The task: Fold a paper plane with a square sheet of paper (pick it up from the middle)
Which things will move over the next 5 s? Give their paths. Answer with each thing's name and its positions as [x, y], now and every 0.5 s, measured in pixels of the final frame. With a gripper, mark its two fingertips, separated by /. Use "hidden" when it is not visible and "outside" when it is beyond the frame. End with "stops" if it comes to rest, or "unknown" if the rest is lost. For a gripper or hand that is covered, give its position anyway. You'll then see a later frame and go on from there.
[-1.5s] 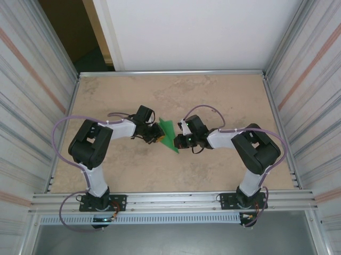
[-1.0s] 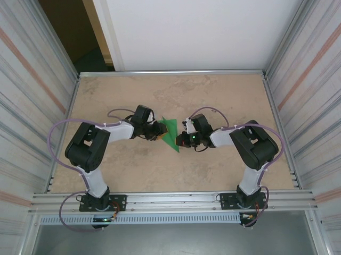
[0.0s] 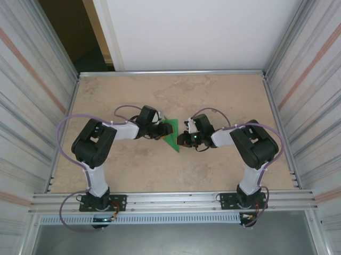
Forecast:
robot's left gripper: [167, 135]/[173, 133] [168, 135]/[174, 133] [167, 137]/[175, 134] [167, 137]/[175, 135] [167, 138]/[175, 135] [167, 138]/[175, 135] [167, 138]/[175, 135] [167, 138]/[175, 135] [167, 135]/[174, 133] [167, 124]/[171, 122] [177, 137]/[178, 137]
robot's right gripper: [176, 142]/[176, 142] [175, 141]/[177, 142] [182, 137]/[185, 138] [175, 141]/[176, 141] [174, 144]/[175, 144] [175, 144]/[176, 144] [175, 144]/[176, 144] [175, 144]/[176, 145] [175, 145]/[176, 145] [177, 149]/[178, 149] [178, 150]/[179, 150]

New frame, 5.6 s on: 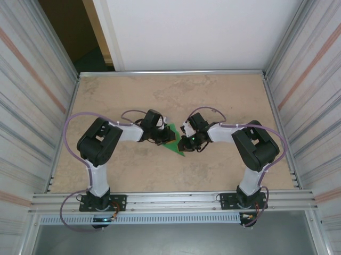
robot's left gripper: [175, 140]/[176, 139] [174, 139]/[175, 139] [170, 136]/[170, 135] [160, 125]/[161, 125] [170, 124]/[171, 124] [173, 136]/[174, 136] [173, 136]/[173, 136] [173, 136]/[173, 136] [173, 136]/[173, 136] [173, 136]/[173, 136] [172, 133]/[173, 133]
robot's right gripper: [178, 150]/[179, 150] [179, 150]/[179, 150] [179, 150]/[180, 150] [179, 150]/[180, 150] [179, 150]/[180, 150] [179, 150]/[180, 150] [185, 137]/[187, 138] [177, 145]/[177, 145] [177, 149]/[178, 149] [184, 158]/[185, 158] [189, 149]/[191, 149]

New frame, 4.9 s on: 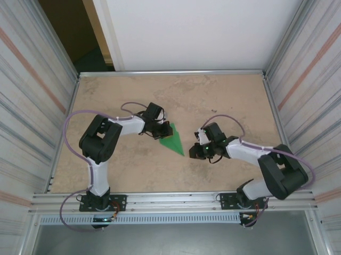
green folded paper: [170, 138] [170, 137] [169, 136] [170, 123] [168, 108] [171, 102] [172, 100] [163, 103] [147, 110] [144, 118] [150, 122]
robot's left gripper: [172, 135]/[172, 134] [161, 125]/[165, 122] [154, 132]/[160, 128] [155, 126]/[161, 121] [170, 113]/[173, 110] [173, 109]/[174, 108] [173, 107]/[174, 107] [165, 113]/[166, 113] [149, 116]/[149, 116] [147, 125]/[148, 125] [154, 128]/[156, 130]
robot's right gripper: [189, 155]/[190, 155] [182, 134]/[188, 136] [175, 134]/[177, 135] [175, 126]/[175, 126] [175, 107]/[175, 107] [176, 103]/[176, 103] [177, 100]/[178, 103] [191, 101]/[196, 106] [202, 109]/[211, 113] [205, 112]/[214, 117] [205, 113]/[214, 118]

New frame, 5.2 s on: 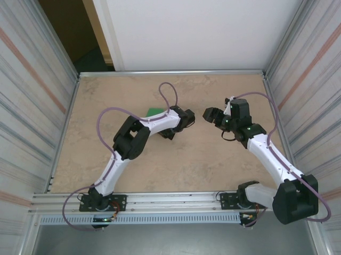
green folded paper: [151, 123] [152, 125] [153, 124] [153, 124] [154, 123] [157, 126] [175, 136] [179, 138] stops
robot's left gripper: [156, 131]/[159, 133] [170, 134]/[178, 136] [150, 129]/[159, 127] [149, 126]/[159, 125] [146, 126]/[156, 124] [150, 129]/[160, 126] [172, 141]/[179, 138] stops
robot's right gripper: [205, 113]/[214, 118] [205, 114]/[214, 119] [204, 114]/[213, 120] [203, 114]/[212, 120] [203, 115]/[212, 121] [202, 117]/[211, 123] [188, 132]/[195, 137] [186, 140]/[192, 145] [185, 139]/[189, 144] [182, 141]/[185, 144] [184, 140]/[186, 142]

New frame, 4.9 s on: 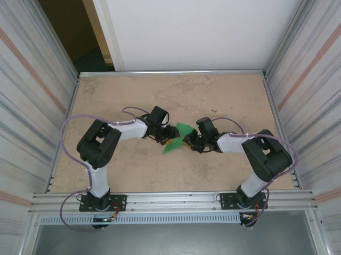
green folded paper: [179, 138] [178, 137] [185, 133] [189, 131] [190, 132] [189, 135] [189, 136] [189, 134] [189, 133] [189, 134] [191, 136]
robot's left gripper: [172, 141]/[179, 138] [171, 141]/[179, 137] [173, 134]/[183, 137] [180, 139]/[186, 147] [183, 138]/[186, 142] [183, 139]/[185, 142] [183, 142]/[184, 143] [185, 145]/[185, 145] [178, 141]/[178, 141] [178, 142]/[178, 142] [180, 144]/[180, 144]
robot's right gripper: [184, 141]/[186, 143] [186, 138]/[186, 138] [193, 133]/[193, 133] [195, 131]/[195, 131] [196, 131]/[196, 131] [196, 131]/[196, 131] [197, 123]/[204, 135] [210, 125]/[218, 136] [208, 131]/[214, 137] [196, 135]/[197, 136] [194, 135]/[194, 136]

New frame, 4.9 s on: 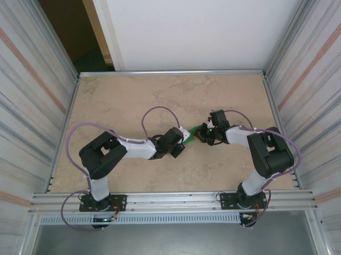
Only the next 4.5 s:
robot's left gripper: [180, 144]/[180, 144] [181, 146]/[182, 147] [184, 143]/[186, 146] [183, 145]/[187, 150] [182, 145]/[185, 149] [181, 146]/[182, 148] [182, 147]/[183, 148] [180, 146]/[180, 146] [182, 146]/[182, 147] [186, 147]/[186, 147]
robot's right gripper: [194, 135]/[194, 136] [194, 137]/[195, 138] [194, 137]/[195, 138] [194, 137]/[195, 137] [194, 137]/[195, 137] [194, 137]/[195, 137] [194, 137]/[194, 137] [197, 129]/[201, 133] [211, 130]/[218, 135] [212, 131]/[219, 137]

